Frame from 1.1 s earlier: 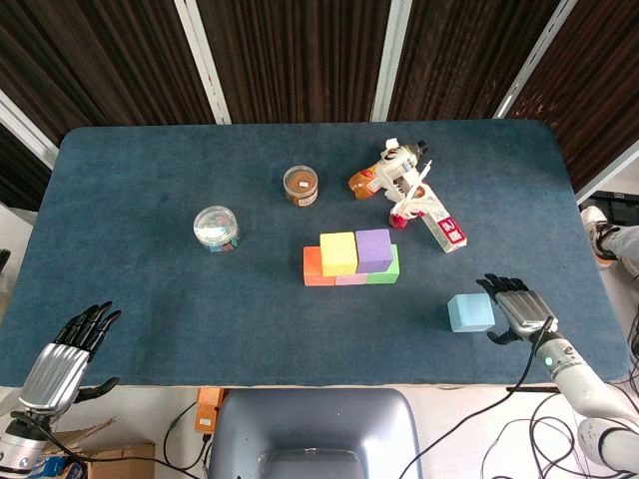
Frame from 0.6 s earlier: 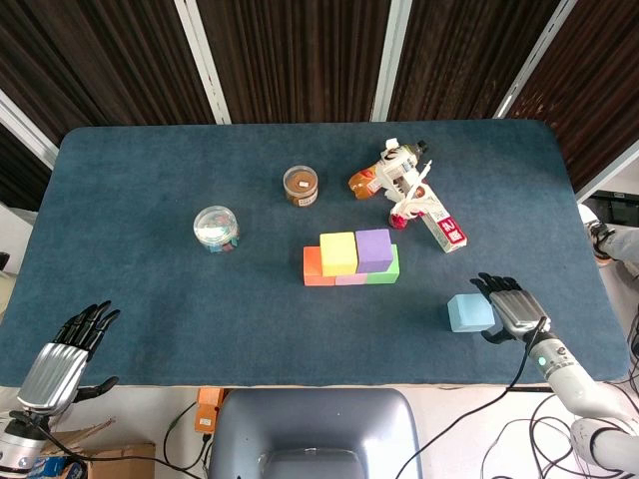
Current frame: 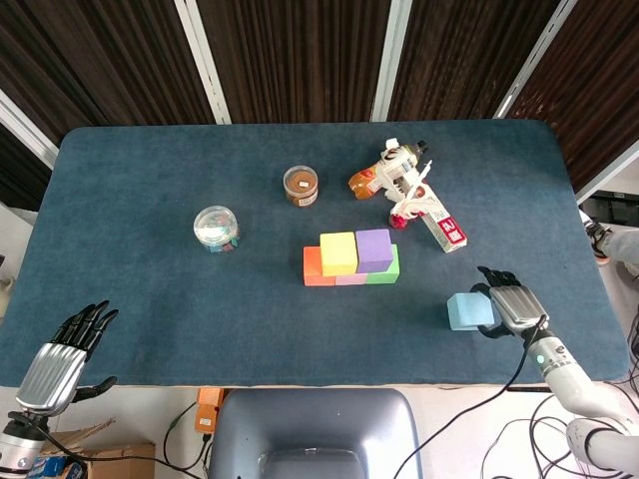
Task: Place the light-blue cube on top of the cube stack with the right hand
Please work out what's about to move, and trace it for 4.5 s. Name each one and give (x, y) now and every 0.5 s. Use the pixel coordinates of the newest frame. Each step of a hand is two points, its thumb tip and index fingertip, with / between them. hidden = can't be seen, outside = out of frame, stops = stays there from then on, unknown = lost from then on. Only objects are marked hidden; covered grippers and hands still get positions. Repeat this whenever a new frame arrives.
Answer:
light-blue cube: (470, 311) (462, 274) (412, 226) (365, 228) (370, 232) (369, 235) stops
left robot hand: (117, 378)/(118, 310) (120, 378)/(123, 310) (114, 373)/(116, 305) (110, 371)/(110, 303) (109, 370)/(109, 303) (110, 369)/(110, 301) (110, 369)/(110, 301) (110, 369)/(109, 301) (109, 369)/(109, 301) (106, 369)/(103, 302)
right robot hand: (478, 327)/(470, 290) (470, 292)/(464, 253) (419, 244)/(415, 202) (369, 245)/(365, 205) (375, 249)/(369, 208) (375, 251)/(368, 211) (372, 253)/(365, 214) (371, 254)/(363, 215) (369, 257)/(358, 203) (423, 272)/(411, 213)

